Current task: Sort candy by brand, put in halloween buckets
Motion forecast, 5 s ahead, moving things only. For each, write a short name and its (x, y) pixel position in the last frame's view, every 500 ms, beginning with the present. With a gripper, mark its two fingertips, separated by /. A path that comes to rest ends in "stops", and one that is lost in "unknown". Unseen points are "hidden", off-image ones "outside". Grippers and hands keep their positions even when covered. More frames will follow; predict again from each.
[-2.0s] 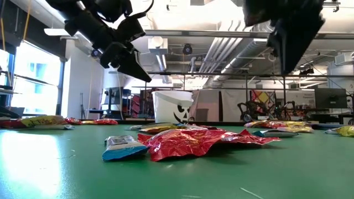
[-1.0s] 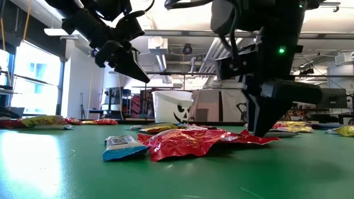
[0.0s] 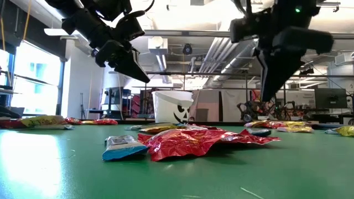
blue and white candy bar: (258, 132) (257, 132) (256, 132) (252, 132) (250, 132) (250, 132) (250, 132) (252, 132) stops
robot's left gripper: (149, 81)/(149, 81) (149, 81)/(149, 81) (149, 81)/(149, 81) (149, 81)/(149, 81) (160, 73)/(160, 73) (186, 86)/(186, 86) (193, 90)/(193, 90) (206, 94)/(206, 94) (231, 108)/(231, 108) (242, 117)/(242, 117) (244, 124)/(244, 124)
robot's right gripper: (266, 104)/(265, 103) (271, 134)/(262, 124) (269, 137)/(267, 135) (260, 127)/(260, 127) (260, 110)/(260, 109) (245, 105)/(245, 105) (248, 128)/(248, 128) (242, 93)/(242, 93) (266, 122)/(264, 118) (267, 133)/(261, 124) (268, 135)/(261, 125)

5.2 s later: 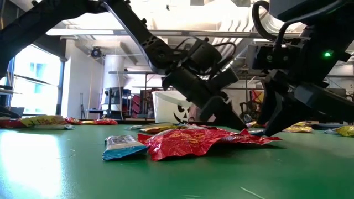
blue and white candy bar: (253, 132) (249, 132) (248, 132) (240, 127) (231, 124) (225, 123) (226, 126) (227, 129) (228, 130) (227, 129) (227, 127)
robot's left gripper: (248, 130)/(248, 130) (245, 135)/(245, 135) (245, 136)/(245, 136) (245, 136)/(245, 136) (244, 136)/(244, 136) (245, 136)/(245, 136) (232, 121)/(232, 121) (226, 132)/(226, 132) (228, 135)/(228, 135) stops
robot's right gripper: (266, 134)/(260, 125) (258, 127)/(253, 117) (259, 140)/(251, 128) (248, 129)/(244, 117) (243, 127)/(240, 119) (237, 126)/(237, 125) (238, 117)/(238, 117) (249, 124)/(248, 122) (249, 130)/(249, 122) (246, 141)/(246, 135) (245, 137)/(245, 137)

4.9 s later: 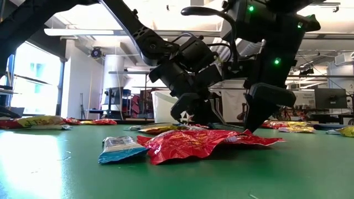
blue and white candy bar: (227, 128) (226, 122) (251, 107) hidden hidden hidden hidden hidden hidden hidden hidden
robot's left gripper: (229, 136)/(229, 136) (227, 131)/(227, 131) (229, 103)/(229, 103) (233, 97)/(233, 97) (233, 96)/(233, 96) (234, 94)/(234, 94) (239, 86)/(239, 86) (241, 82)/(241, 82) (240, 83)/(240, 83) (239, 84)/(239, 84) (237, 84)/(237, 84)
robot's right gripper: (245, 137)/(245, 137) (245, 132)/(245, 132) (268, 114)/(268, 114) outside outside outside outside outside outside outside outside

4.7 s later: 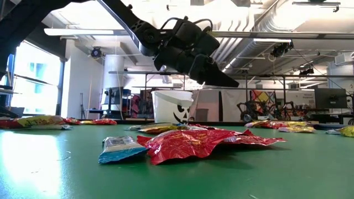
robot's left gripper: (238, 84)/(238, 84) (237, 84)/(237, 84) (237, 85)/(237, 85) (237, 85)/(237, 85) (235, 83)/(235, 83) (231, 90)/(231, 90) (231, 89)/(231, 89) (223, 72)/(223, 72) (217, 78)/(217, 78) (203, 88)/(203, 88) (172, 90)/(172, 90)
robot's right gripper: outside outside outside outside outside outside outside outside (273, 81)/(273, 81) (227, 95)/(227, 95) (223, 100)/(223, 100)

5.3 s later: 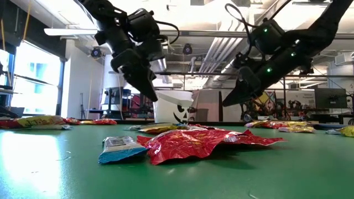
small red candy packet: (200, 128) (200, 128) (200, 128) (200, 128) (202, 124) (209, 125) (195, 107) hidden hidden hidden hidden
robot's left gripper: (156, 100)/(156, 100) (180, 83)/(179, 83) (183, 80)/(180, 80) (199, 104)/(195, 110) (203, 122)/(200, 128) (198, 128)/(198, 129) (189, 105)/(189, 105) (151, 58)/(151, 58) (33, 16)/(33, 16) outside outside
robot's right gripper: (222, 106)/(223, 106) (219, 104)/(222, 107) (215, 97)/(218, 100) (214, 95)/(216, 97) stops

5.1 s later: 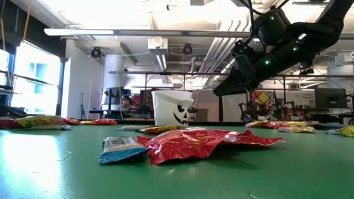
robot's left gripper: outside outside outside (24, 28)/(24, 28) (111, 62)/(111, 62) (114, 95)/(114, 95) (117, 108)/(116, 111) (119, 110)/(118, 113) (115, 116)/(113, 119) (114, 119)/(112, 123) (110, 121)/(110, 122)
robot's right gripper: (213, 93)/(216, 95) (213, 93)/(216, 95) (214, 93)/(216, 95) (214, 93)/(215, 94) (215, 94)/(215, 94) (218, 100)/(218, 100) (220, 102)/(220, 102) stops

